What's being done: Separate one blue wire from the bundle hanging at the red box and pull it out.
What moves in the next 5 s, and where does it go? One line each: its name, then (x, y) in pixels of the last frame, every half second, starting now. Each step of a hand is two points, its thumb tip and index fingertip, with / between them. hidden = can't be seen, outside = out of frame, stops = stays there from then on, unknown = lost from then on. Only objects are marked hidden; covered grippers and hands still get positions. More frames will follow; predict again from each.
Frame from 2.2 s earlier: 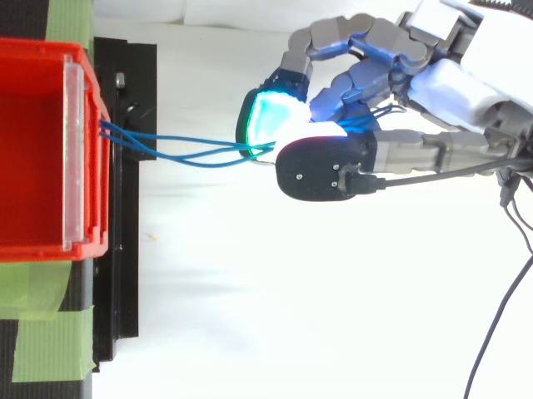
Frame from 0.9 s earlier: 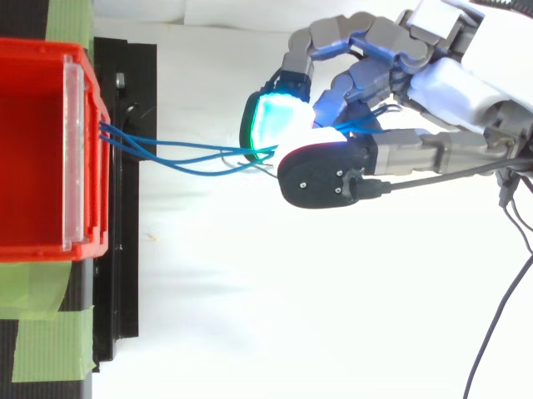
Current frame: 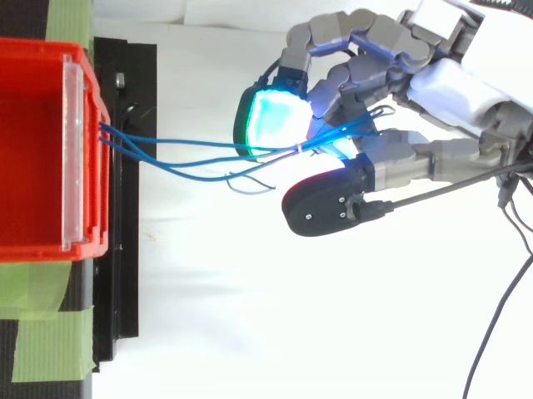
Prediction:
bundle of blue wires: (250, 153) (248, 149) (249, 155) (251, 160) (251, 162) (250, 161) (250, 160) (251, 162) (253, 165) stops
robot hand: (283, 192)/(260, 154) (288, 194)/(257, 150) (283, 180)/(259, 153) (279, 173)/(259, 156) (277, 174)/(255, 155) (275, 178)/(251, 151) (275, 188)/(250, 149) (280, 191)/(252, 151) (277, 184)/(253, 155) (276, 179)/(253, 156) (279, 171)/(255, 157)

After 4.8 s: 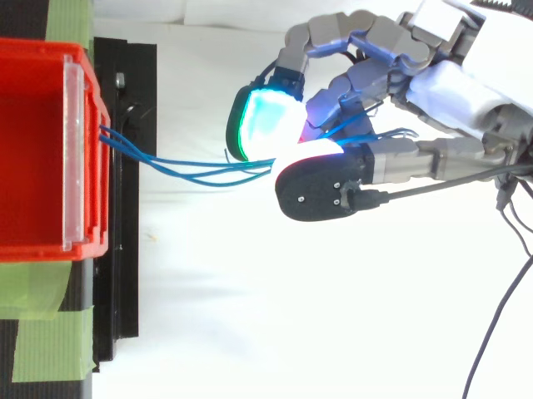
blue wire: (260, 175) (260, 177) (260, 179) (260, 179) (260, 183) (259, 186) (258, 190) (258, 192) (258, 192) stops
bundle of blue wires: (253, 165) (254, 167) (254, 168) (254, 167) (254, 169) (253, 173) (252, 177) (251, 174) (251, 165) (250, 156) (249, 148)
robot hand: (276, 179)/(253, 156) (282, 163)/(258, 158) (290, 155)/(263, 160) (294, 178)/(264, 162) (290, 190)/(263, 164) (286, 191)/(261, 167) (282, 192)/(259, 170) (281, 192)/(259, 172) (280, 192)/(260, 174) (280, 191)/(262, 176) (278, 184)/(259, 173)

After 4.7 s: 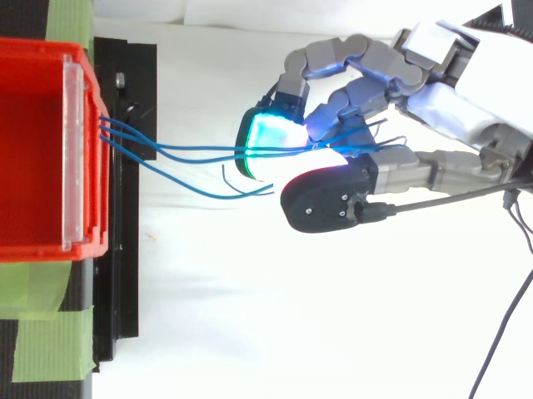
blue wire: (258, 191) (257, 184) (257, 178) (257, 175) (257, 175) (256, 169) (255, 162) stops
bundle of blue wires: (250, 152) (248, 144) (248, 136) (248, 130) (248, 138) (248, 139) (248, 140) (248, 134) stops
robot hand: (280, 191)/(262, 177) (276, 177)/(255, 169) (274, 163)/(250, 164) (271, 136)/(252, 157) (266, 155)/(250, 154) (265, 167)/(246, 150) (263, 178)/(242, 145) (276, 195)/(242, 144) (265, 160)/(242, 145) (274, 163)/(242, 144) (270, 145)/(243, 143)

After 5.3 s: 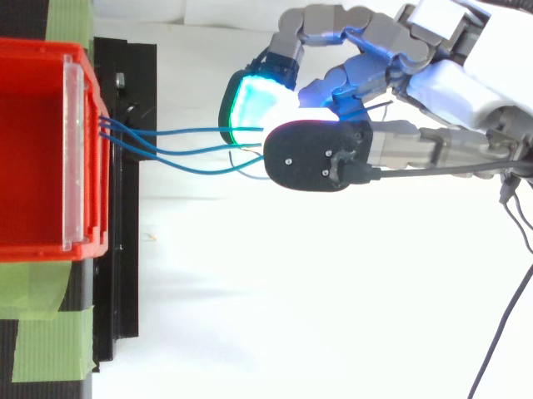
blue wire: (255, 161) (256, 170) (257, 177) (257, 177) (257, 175) (257, 177) (257, 177) (257, 178) (258, 181) (258, 186) (258, 186)
bundle of blue wires: (248, 138) (249, 149) (250, 158) (250, 161) (250, 162) (251, 165) (252, 164) (252, 168) (252, 175) (252, 179) (252, 180)
robot hand: (266, 146)/(245, 144) (265, 166)/(243, 143) (265, 181)/(241, 143) (268, 180)/(240, 147) (273, 179)/(242, 150) (275, 184)/(243, 154) (277, 193)/(244, 157) (277, 190)/(245, 163) (276, 185)/(246, 169) (276, 185)/(246, 173) (276, 185)/(246, 174)

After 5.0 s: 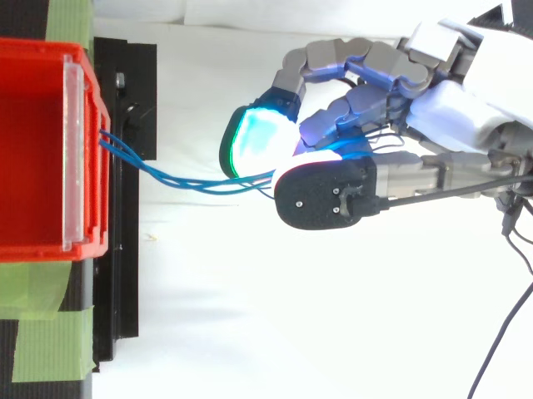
blue wire: (258, 186) (260, 194) (260, 196) (260, 199) (260, 200) (260, 201) stops
bundle of blue wires: (252, 180) (253, 183) (253, 184) (253, 186) (253, 187) (253, 188) (253, 189) (250, 193) (248, 191) (246, 189) (244, 187)
robot hand: (276, 185)/(246, 174) (283, 161)/(251, 178) (288, 184)/(254, 180) (283, 187)/(257, 185) (280, 190)/(259, 187) (279, 190)/(260, 188) (279, 192)/(260, 190) (280, 199)/(258, 195) (280, 199)/(258, 195) (279, 196)/(255, 194) (281, 193)/(251, 191)

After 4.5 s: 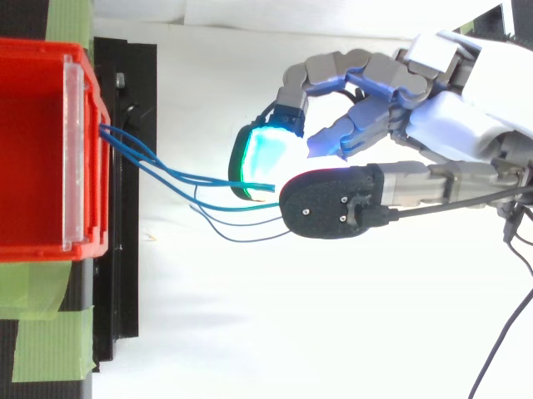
blue wire: (258, 207) (260, 205) (262, 203) (260, 201) (259, 202) (258, 203) (258, 205) (257, 205) (255, 207) (253, 207) (203, 218)
bundle of blue wires: (246, 189) (244, 187) (243, 185) (241, 182) (240, 182) (239, 181) stops
robot hand: (279, 196)/(255, 194) (281, 193)/(251, 191) (283, 190)/(248, 188) (285, 196)/(245, 185) (280, 197)/(245, 185) (278, 197)/(245, 185) (279, 200)/(245, 185) (284, 204)/(245, 185) (280, 209)/(245, 185) (278, 211)/(245, 185) (278, 216)/(244, 185)

